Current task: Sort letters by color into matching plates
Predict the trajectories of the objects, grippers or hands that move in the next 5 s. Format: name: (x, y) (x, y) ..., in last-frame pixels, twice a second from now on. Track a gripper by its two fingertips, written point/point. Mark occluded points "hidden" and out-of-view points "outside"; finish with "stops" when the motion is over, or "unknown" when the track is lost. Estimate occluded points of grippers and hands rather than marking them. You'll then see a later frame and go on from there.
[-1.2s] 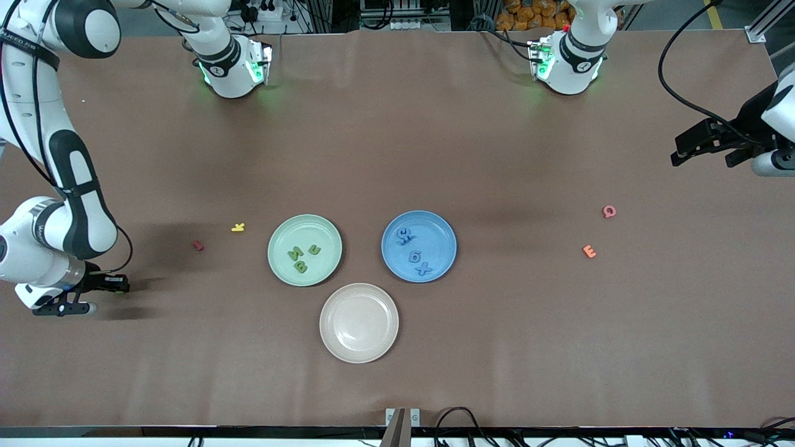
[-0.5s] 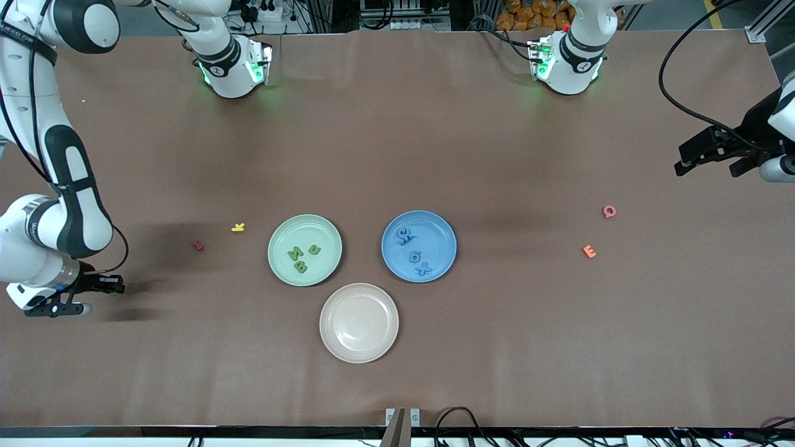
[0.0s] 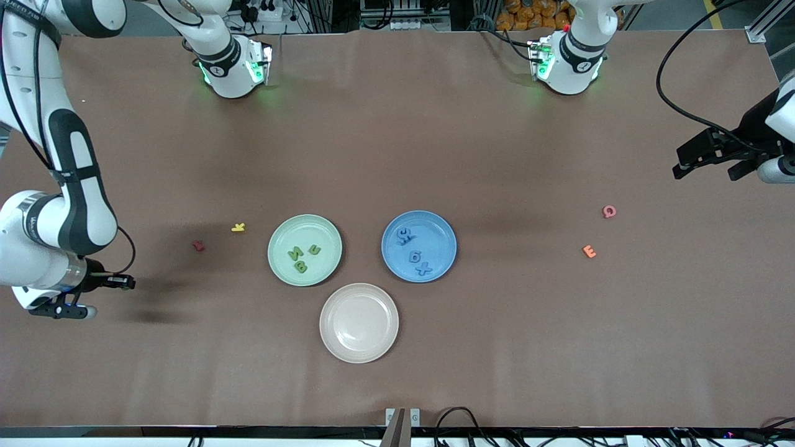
robot's right gripper: (123, 284)/(133, 285) (160, 282)/(170, 284) (223, 277)/(233, 278) (278, 262)/(289, 262) (276, 256)/(303, 254) (211, 267)/(247, 263) (133, 278)/(170, 274) (83, 269)/(123, 267) (21, 213)/(67, 212) outside/(30, 144) (3, 155)/(54, 154)

